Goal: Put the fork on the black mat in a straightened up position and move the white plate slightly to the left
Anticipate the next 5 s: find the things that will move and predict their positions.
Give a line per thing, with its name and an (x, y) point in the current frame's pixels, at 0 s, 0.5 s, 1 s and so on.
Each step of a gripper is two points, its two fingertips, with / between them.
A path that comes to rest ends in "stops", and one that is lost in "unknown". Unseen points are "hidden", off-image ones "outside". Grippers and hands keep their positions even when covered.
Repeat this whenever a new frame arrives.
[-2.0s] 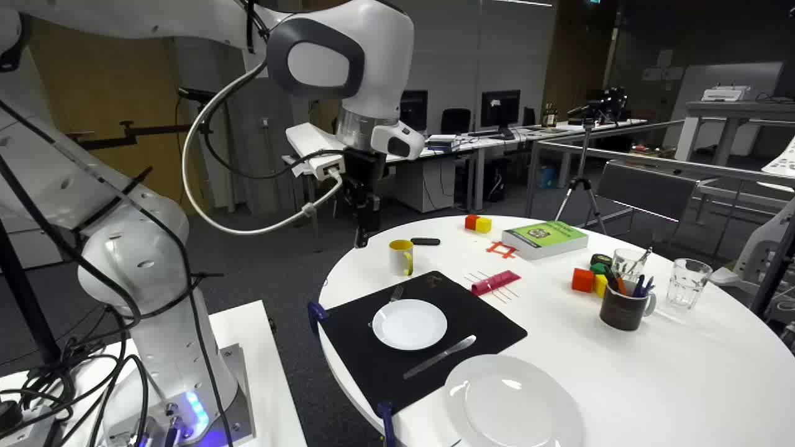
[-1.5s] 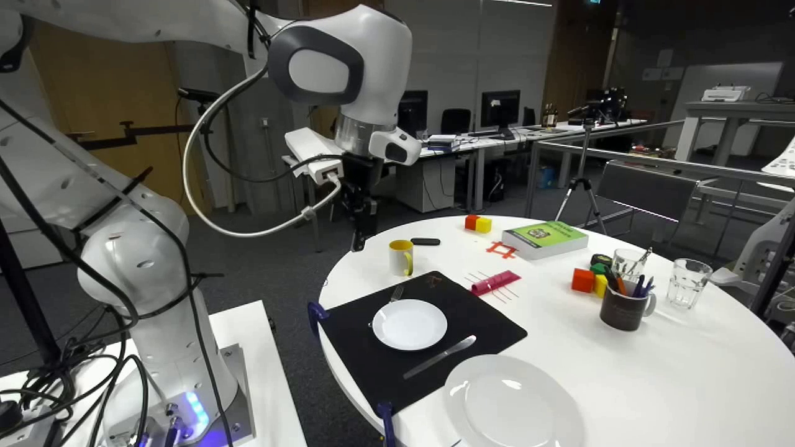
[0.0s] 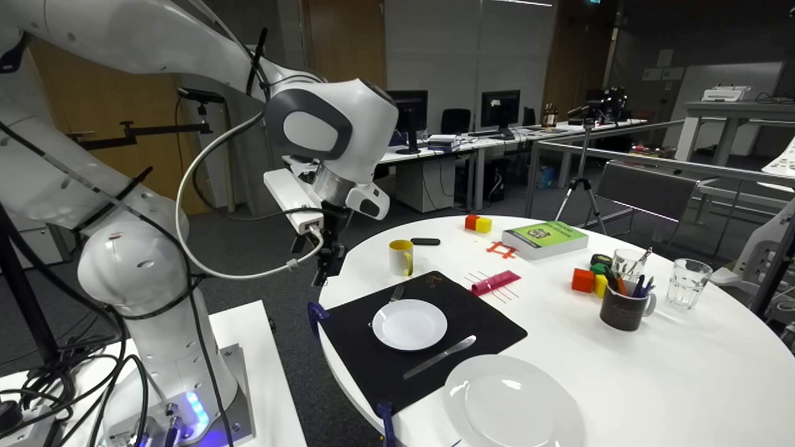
gripper: (317, 286)/(297, 255) (315, 295)/(290, 266) (332, 283)/(301, 262) (352, 265)/(320, 251) (359, 253)/(329, 245) (348, 250)/(321, 245) (336, 251)/(314, 252) (336, 253)/(321, 255) (345, 251)/(336, 252) (353, 252)/(346, 251) (352, 253)/(345, 252)

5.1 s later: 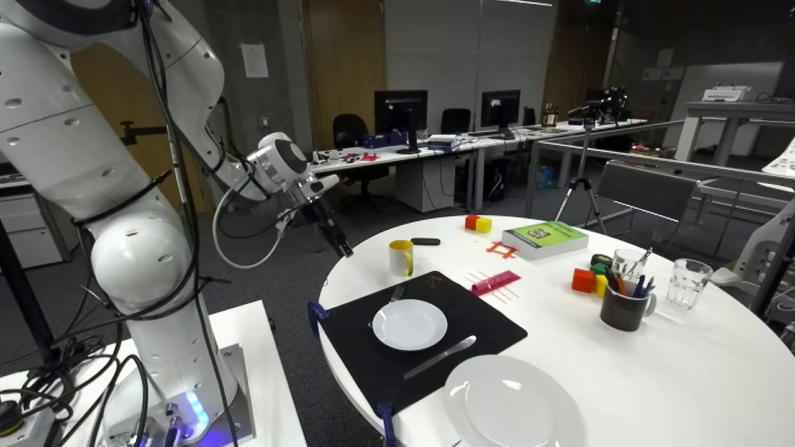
gripper: (351, 255)/(344, 254) (351, 267)/(342, 268) (356, 282)/(343, 280) (358, 296)/(342, 289) (364, 303)/(347, 295) (368, 310)/(350, 302) (370, 313)/(351, 304) (371, 315)/(352, 304) (375, 317)/(355, 307) stops

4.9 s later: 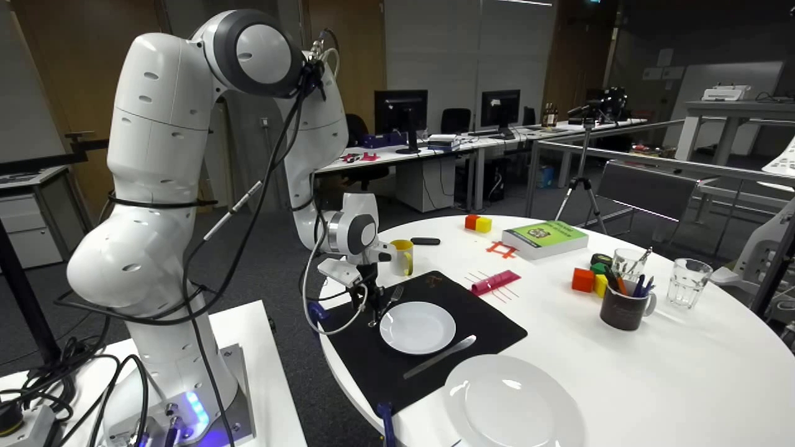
gripper: (377, 319)/(357, 307) (377, 322)/(356, 307) (378, 321)/(357, 307) (377, 319)/(356, 306) (375, 315)/(353, 303) (372, 311)/(350, 299) (370, 309)/(348, 298) (369, 309)/(347, 298) (359, 303)/(337, 293) (361, 285)/(341, 278) (375, 286)/(356, 277)

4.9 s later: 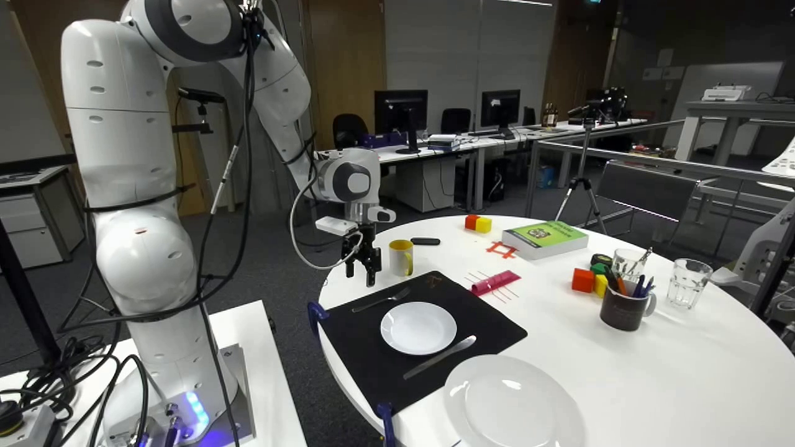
gripper: (371, 286)/(351, 277) (387, 289)/(370, 277) (401, 299)/(394, 283) (412, 312)/(415, 294) (430, 325)/(443, 302) (449, 319)/(467, 289) (442, 308)/(461, 276) (424, 326)/(444, 295) (414, 343)/(436, 313) (413, 342)/(435, 311) (421, 331)/(442, 301)

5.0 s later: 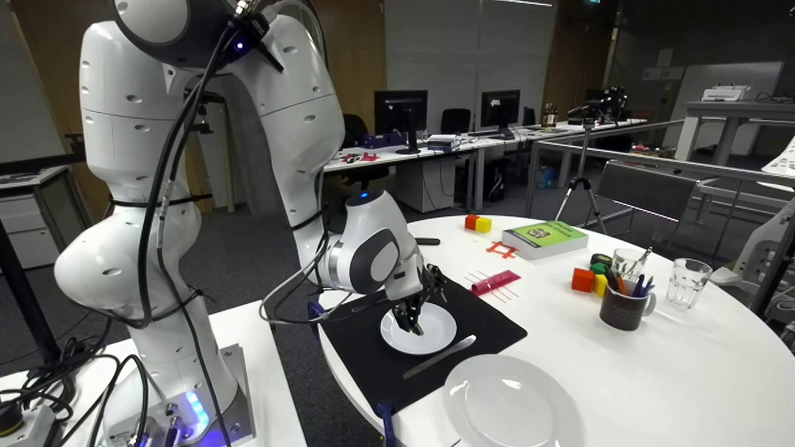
gripper: (421, 331)/(442, 301) (435, 344)/(459, 319) (452, 350)/(480, 328) (456, 353)/(484, 333) (446, 355)/(472, 336) (443, 358)/(468, 339) (440, 360)/(464, 341) (436, 360)/(460, 341) stops

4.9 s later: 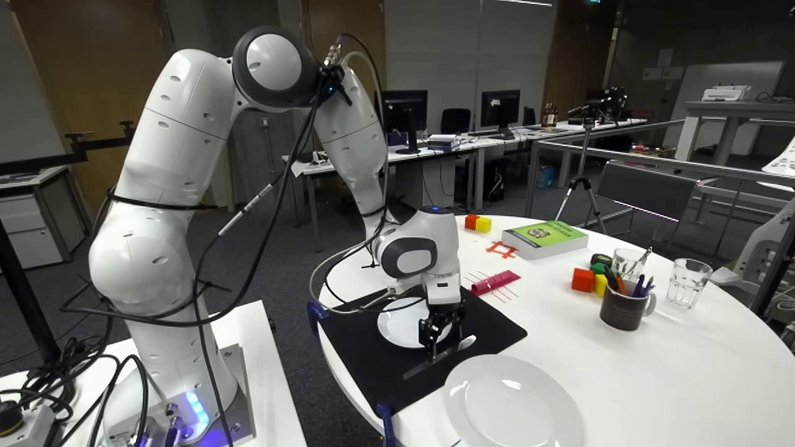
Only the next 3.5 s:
gripper: (434, 355)/(456, 336) (449, 354)/(471, 334) (462, 321)/(482, 299) (452, 282)/(463, 260) (428, 265)/(433, 246) (419, 262)/(421, 245) (414, 260)/(412, 245) (413, 261)/(412, 246)

